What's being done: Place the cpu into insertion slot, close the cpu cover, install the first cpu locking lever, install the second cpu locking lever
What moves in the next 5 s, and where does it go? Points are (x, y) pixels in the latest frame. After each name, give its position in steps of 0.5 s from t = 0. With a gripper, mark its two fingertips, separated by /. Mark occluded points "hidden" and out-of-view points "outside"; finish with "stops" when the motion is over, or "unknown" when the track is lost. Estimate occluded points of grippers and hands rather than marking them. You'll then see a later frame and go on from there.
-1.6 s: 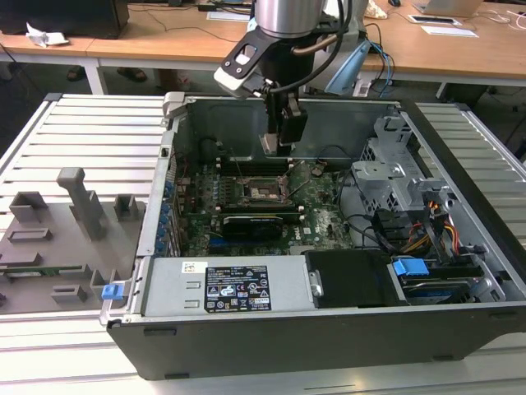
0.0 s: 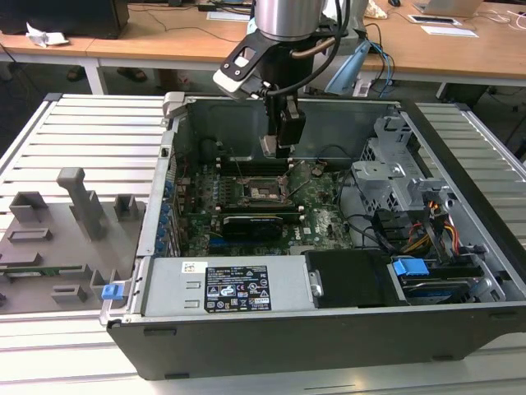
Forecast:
square silver CPU: (276, 146) (276, 147) (276, 147) (275, 148) (275, 149) (275, 151) (275, 152) stops
gripper: (282, 157)/(275, 139) (281, 158)/(275, 140) (281, 159)/(275, 141) (281, 160)/(275, 141) (280, 161)/(274, 143) (279, 164)/(274, 146) (279, 165)/(273, 147) stops

